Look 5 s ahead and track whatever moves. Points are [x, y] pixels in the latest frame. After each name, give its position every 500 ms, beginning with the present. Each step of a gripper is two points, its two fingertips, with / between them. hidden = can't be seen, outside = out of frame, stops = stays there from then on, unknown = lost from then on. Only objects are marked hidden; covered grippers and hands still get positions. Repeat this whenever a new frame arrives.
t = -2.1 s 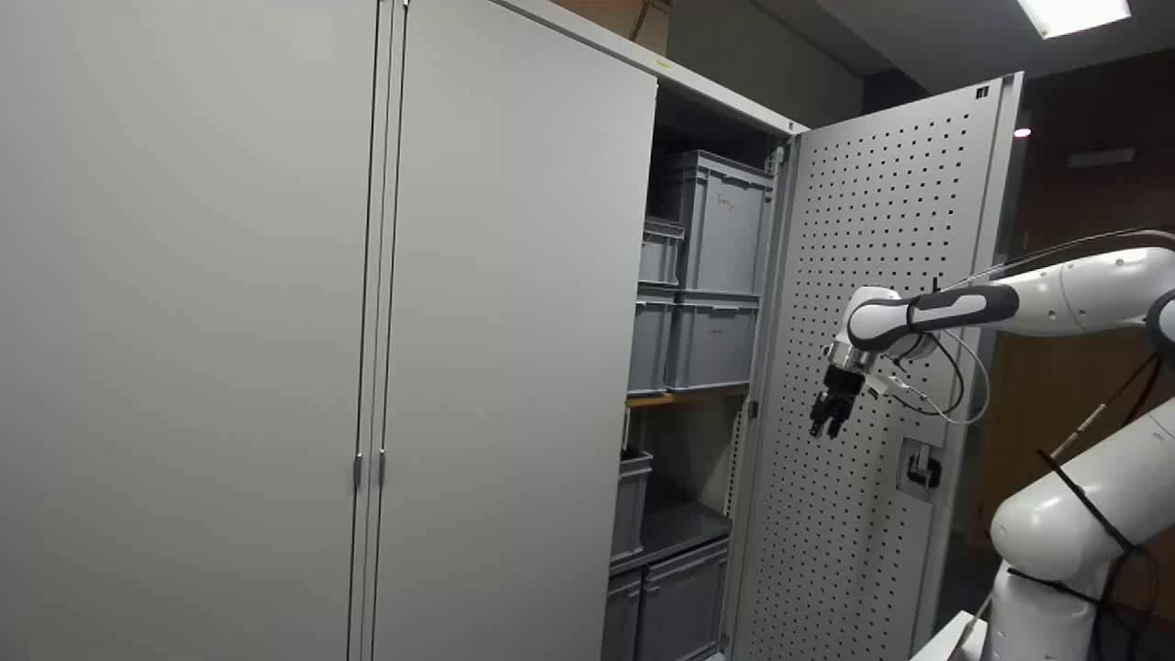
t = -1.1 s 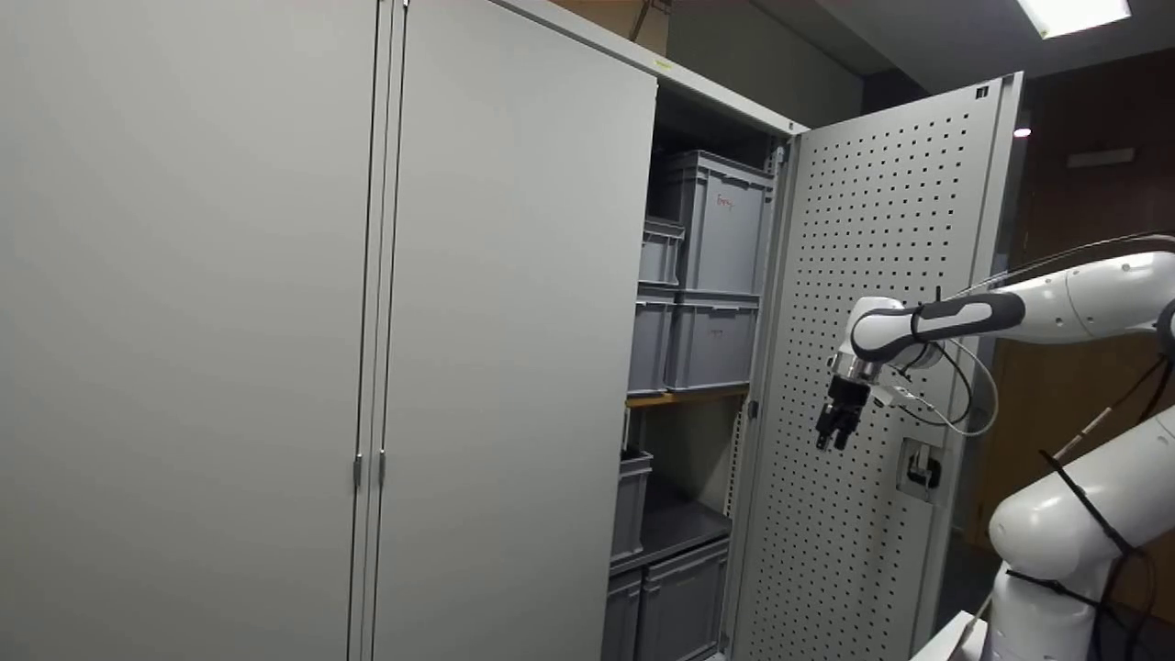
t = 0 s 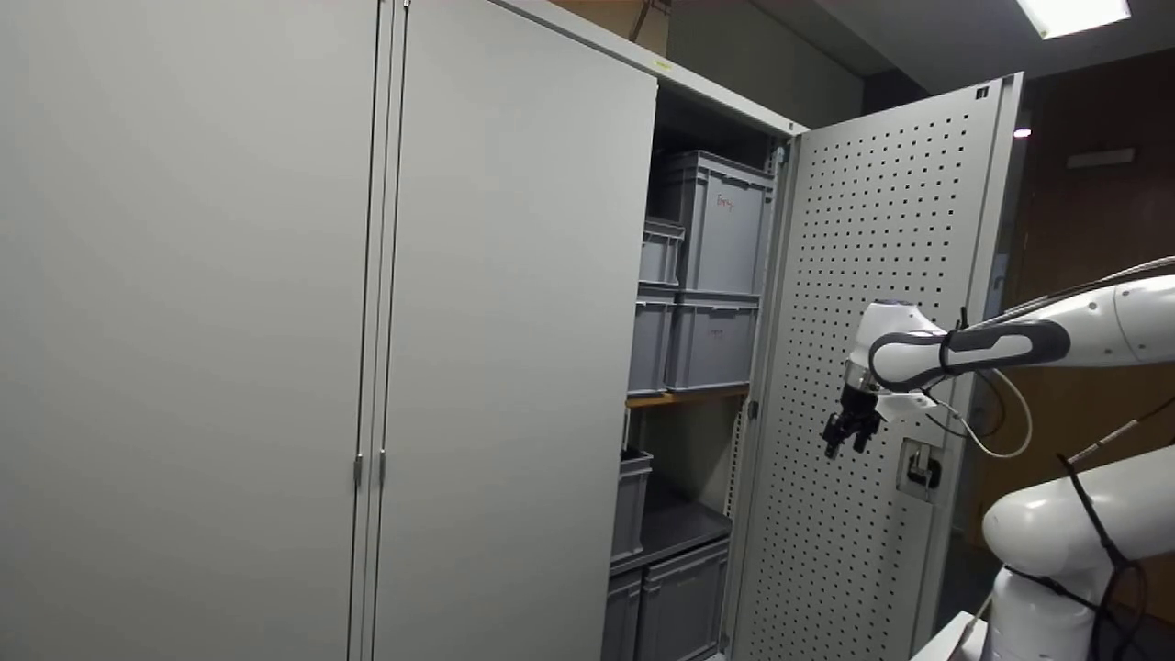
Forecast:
gripper: [855, 450]/[829, 457] [866, 438]/[838, 445] [884, 426]/[853, 432] [905, 418]/[871, 423] [923, 415]/[886, 419] [942, 413]/[903, 416] [955, 409]/[913, 413] [969, 406]/[926, 410] [984, 403]/[939, 408] [1000, 400]/[953, 405] [1006, 396]/[958, 399]

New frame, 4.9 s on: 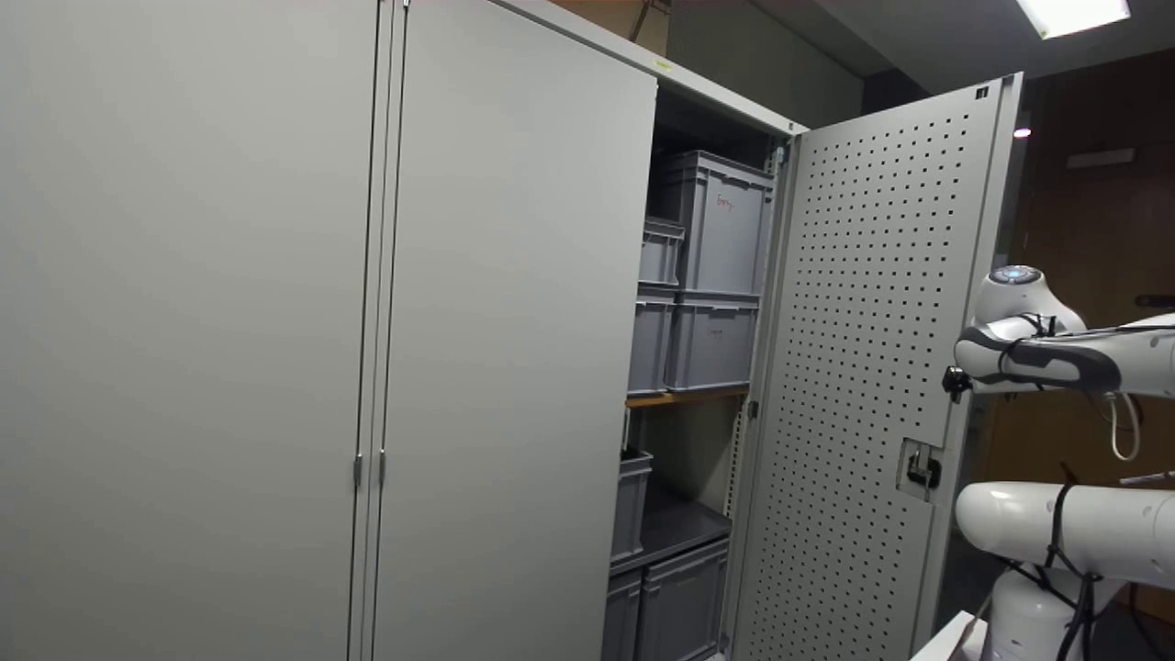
gripper: [1006, 397]/[958, 400] [1017, 391]/[969, 393] [1033, 391]/[984, 393] [1023, 386]/[977, 386] [1011, 386]/[967, 385] [1001, 386]/[959, 386] [993, 388]/[952, 388] stops

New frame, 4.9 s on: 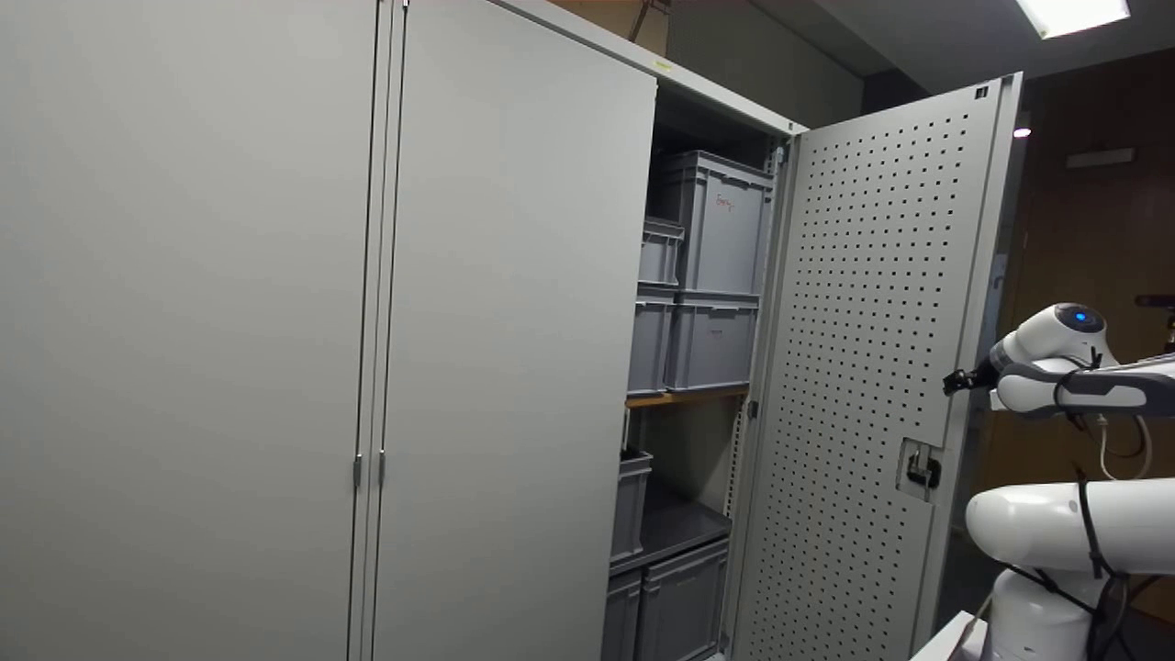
gripper: [987, 392]/[948, 392] [987, 392]/[948, 392] [990, 392]/[950, 392] [1008, 390]/[966, 387] [1006, 384]/[965, 381] [1000, 378]/[962, 379] [987, 379]/[951, 380] [983, 378]/[948, 379] [977, 376]/[944, 378] stops

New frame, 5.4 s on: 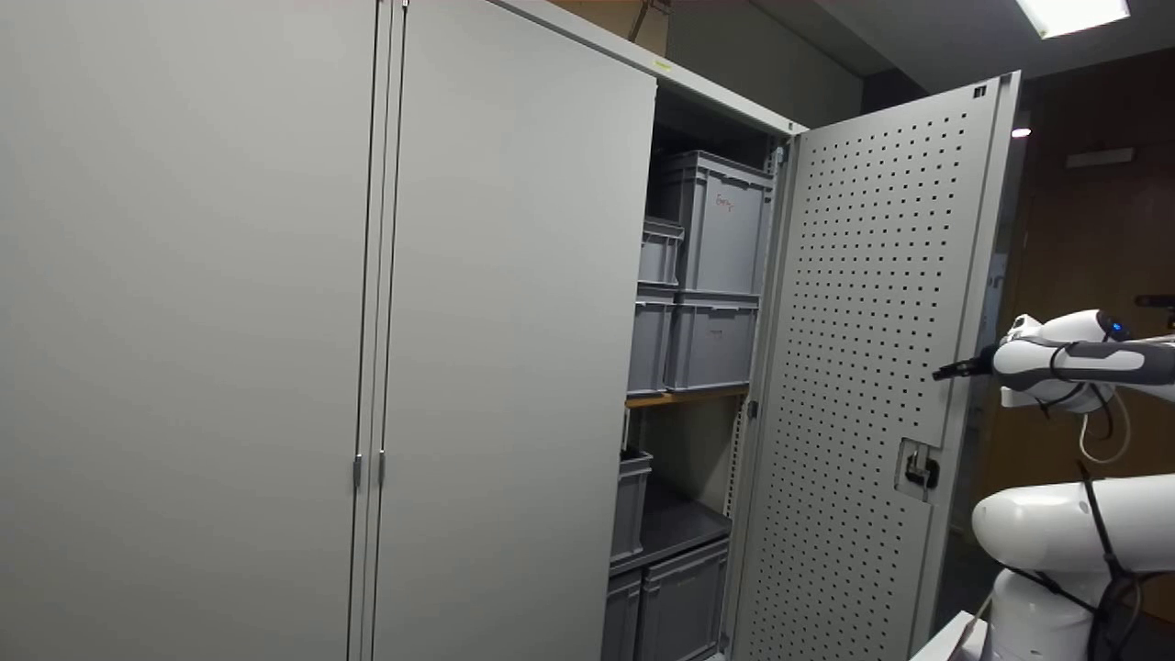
gripper: [966, 373]/[936, 377] [963, 371]/[933, 375] [960, 370]/[931, 374] [957, 368]/[928, 373] [955, 363]/[926, 368] [951, 360]/[923, 366] [947, 359]/[919, 366] [943, 360]/[916, 366] [939, 353]/[913, 361] stops

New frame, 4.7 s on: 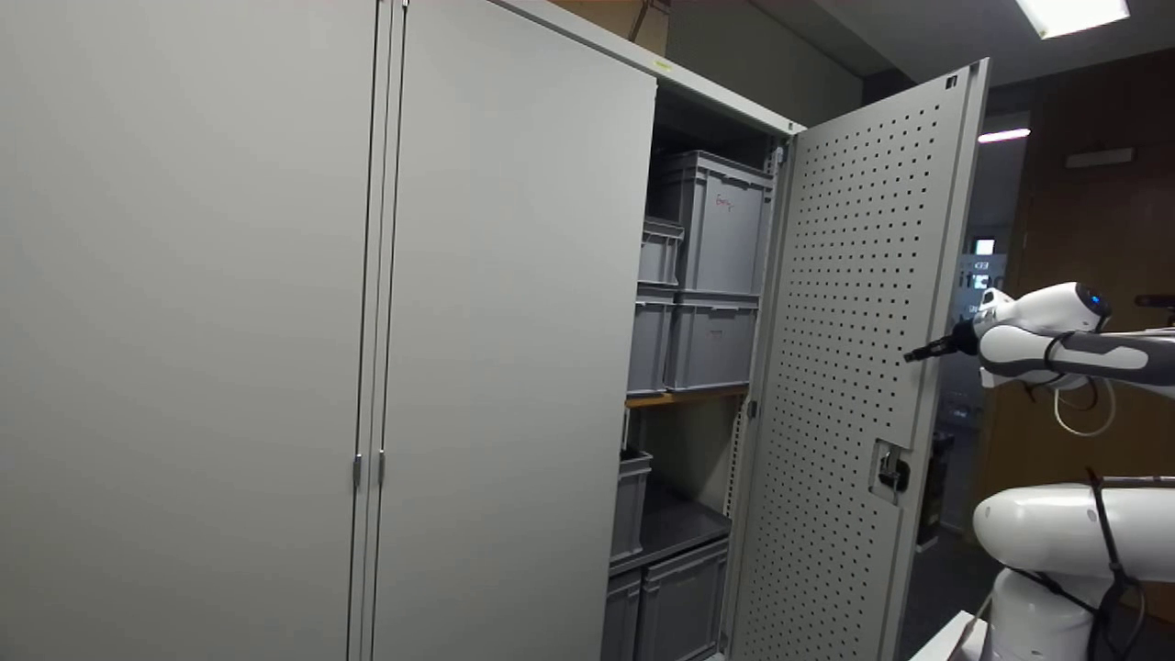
gripper: [933, 349]/[907, 358] [931, 347]/[906, 356] [926, 345]/[901, 355] [920, 341]/[896, 353] [914, 338]/[891, 351] [909, 337]/[886, 351] [904, 336]/[882, 350] [897, 333]/[876, 348] [892, 331]/[872, 347] [888, 329]/[869, 346] [883, 326]/[864, 344]

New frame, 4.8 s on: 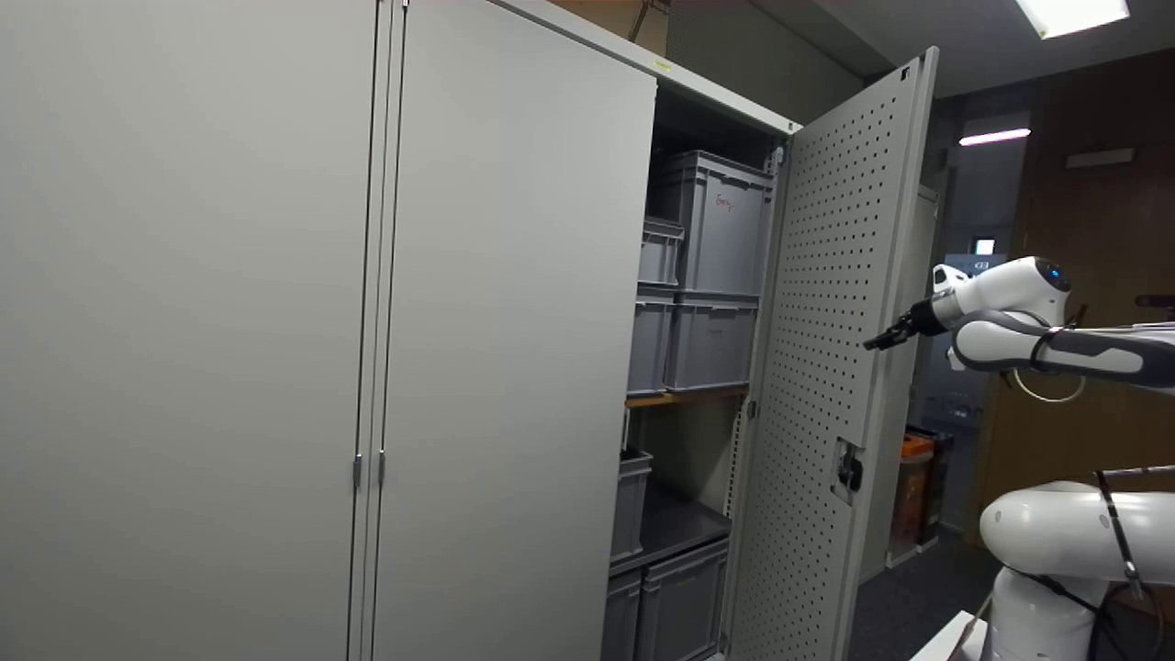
grey perforated cabinet door: [822, 404] [819, 402] [815, 402] [811, 402] [807, 401] [803, 400] stops
gripper: [886, 327]/[866, 345] [880, 324]/[861, 343] [875, 321]/[856, 341] [868, 319]/[848, 339] [860, 319]/[840, 339] [855, 321]/[833, 340] [850, 323]/[828, 342] stops

